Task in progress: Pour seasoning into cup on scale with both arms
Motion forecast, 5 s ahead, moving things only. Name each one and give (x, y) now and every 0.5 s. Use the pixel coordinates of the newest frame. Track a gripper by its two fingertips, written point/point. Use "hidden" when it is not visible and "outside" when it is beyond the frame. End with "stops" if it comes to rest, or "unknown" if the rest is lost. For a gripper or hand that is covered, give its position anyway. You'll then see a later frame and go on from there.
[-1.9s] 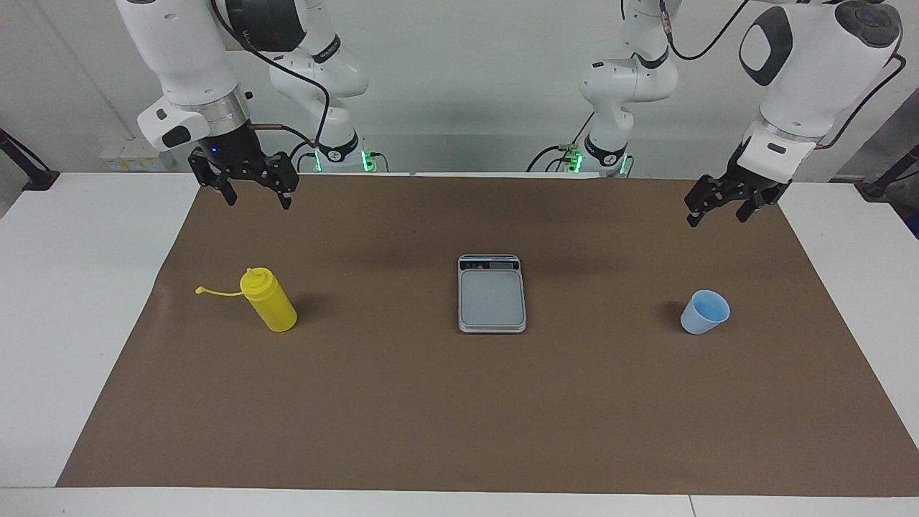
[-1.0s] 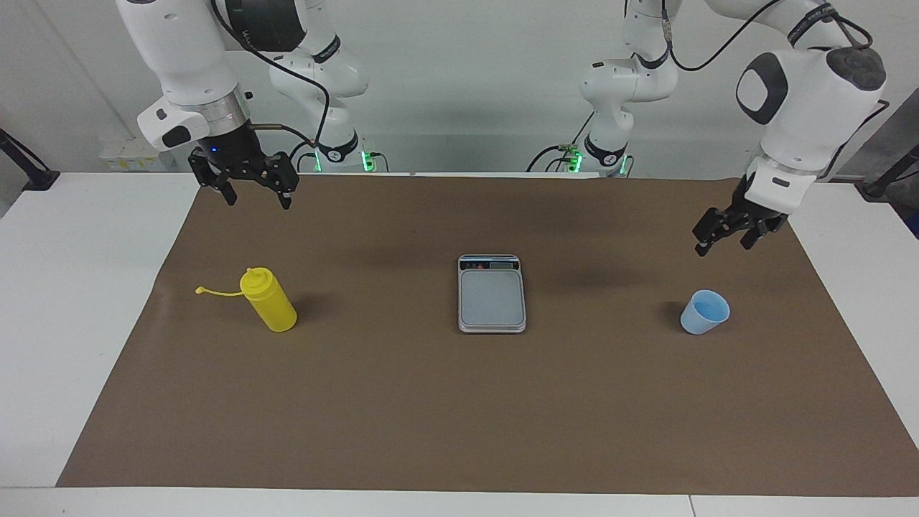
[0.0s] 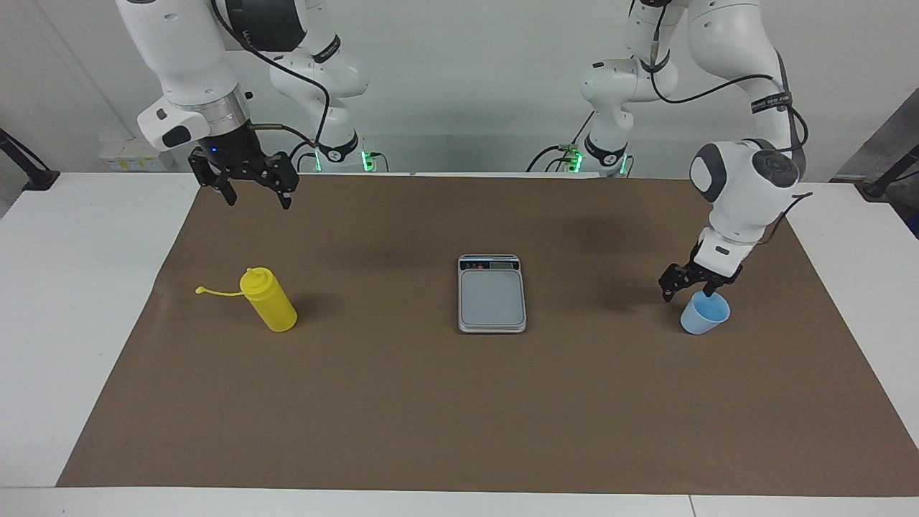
blue plastic cup: (704, 312) (704, 312) (703, 310) (699, 309) (668, 306) (624, 289) (588, 275) (564, 272) (540, 277) (522, 283) (506, 285)
robot's left gripper: (668, 299)/(705, 294) (664, 303)/(701, 298) (670, 306)/(690, 303) (687, 306)/(689, 305) (660, 306)/(661, 306) (607, 290)/(608, 289) (570, 275)/(571, 274) (549, 278)/(550, 277) (532, 283)/(532, 282) (513, 289)/(514, 288) (498, 290)/(499, 289)

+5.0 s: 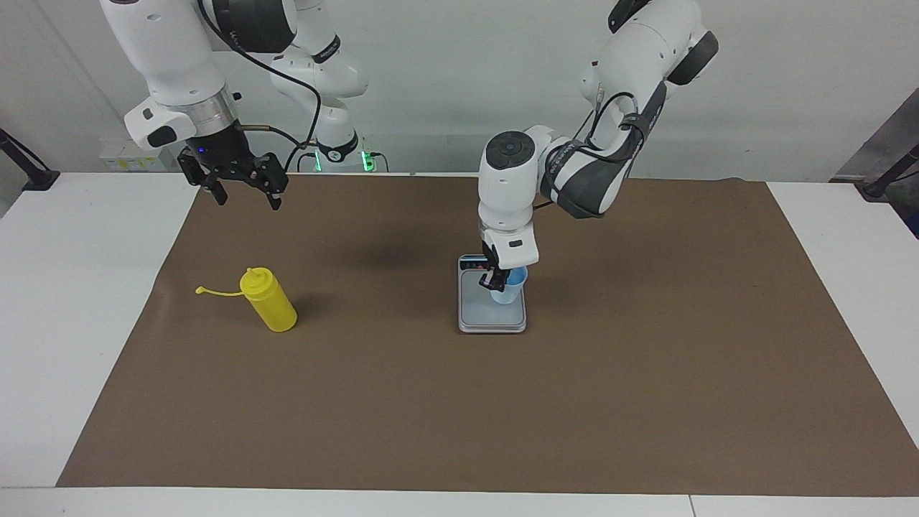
robot's left gripper: (499, 290)/(500, 289) (490, 295)/(491, 294) (490, 295)/(491, 294) (490, 294)/(491, 293) (491, 292)/(492, 291) (489, 297)/(497, 284) (496, 297)/(505, 283) (525, 292)/(535, 277) (615, 296)/(629, 280) (719, 272)/(738, 259) (730, 245)/(755, 237)
robot's right gripper: (224, 201)/(275, 206) (223, 201)/(273, 206) (225, 201)/(275, 205) (225, 201)/(275, 205) (225, 202)/(276, 206) (224, 211)/(275, 210) (209, 233)/(259, 224) (201, 249)/(245, 228) (192, 277)/(228, 250) (216, 299)/(249, 268) (243, 317)/(272, 285)

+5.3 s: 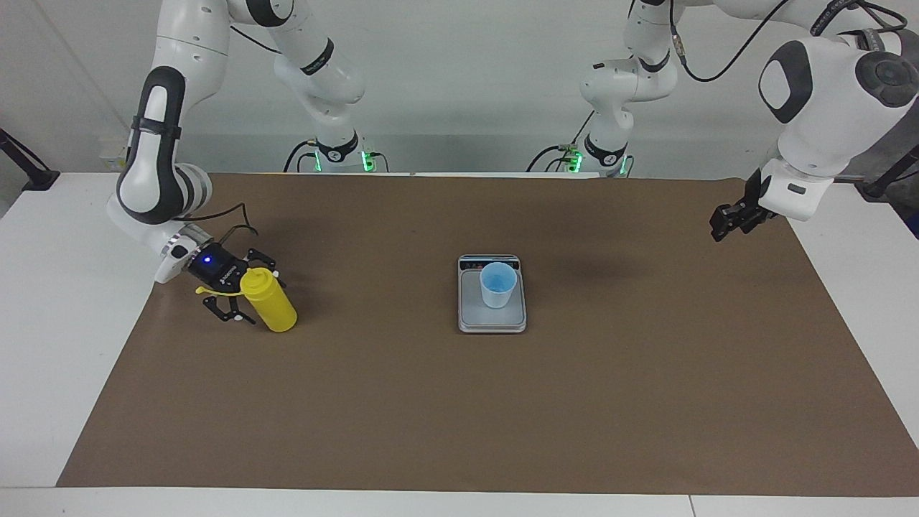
yellow squeeze bottle: (269, 299) (270, 300) (269, 303) (284, 306) (335, 309) (377, 305) (392, 300) (407, 294) (417, 289) (424, 283) (432, 281)
robot's right gripper: (257, 322)/(284, 289) (262, 323)/(290, 290) (272, 320)/(289, 299) (286, 324)/(302, 306) (336, 328)/(352, 311) (378, 325)/(393, 308) (392, 321)/(407, 306) (405, 313)/(418, 300) (413, 308)/(422, 297) (420, 301)/(424, 292) (430, 299)/(429, 292)

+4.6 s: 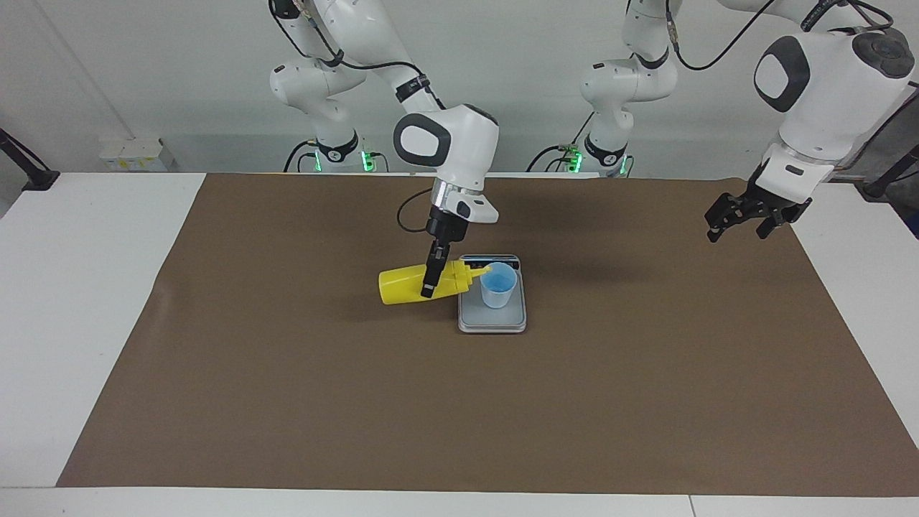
yellow squeeze bottle: (427, 281) (435, 281) (440, 279) (442, 274) (443, 272) (443, 266) (435, 266) (413, 277) (397, 284) (384, 286) (359, 290)
robot's right gripper: (425, 299)/(428, 290) (432, 297)/(431, 291) (439, 296)/(435, 292) (445, 287)/(439, 286) (445, 287)/(438, 286) (444, 279)/(441, 278) (433, 280)/(439, 276) (406, 296)/(421, 289) (385, 303)/(403, 296) (377, 304)/(396, 295) (358, 311)/(377, 297)

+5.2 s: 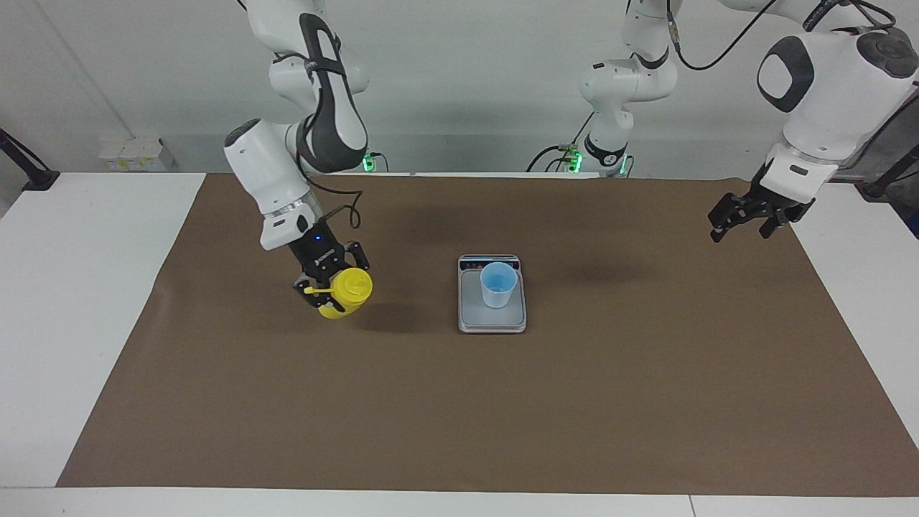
yellow squeeze bottle: (346, 292) (302, 293) (282, 296) stops
robot's right gripper: (342, 313)/(361, 298) (301, 312)/(319, 295) (285, 313)/(301, 297) (284, 318)/(303, 295) (268, 319)/(297, 286) (247, 309)/(274, 277) (212, 290)/(243, 259) (207, 253)/(247, 227) (215, 221)/(266, 210) (210, 203)/(263, 204) (220, 193)/(272, 197)

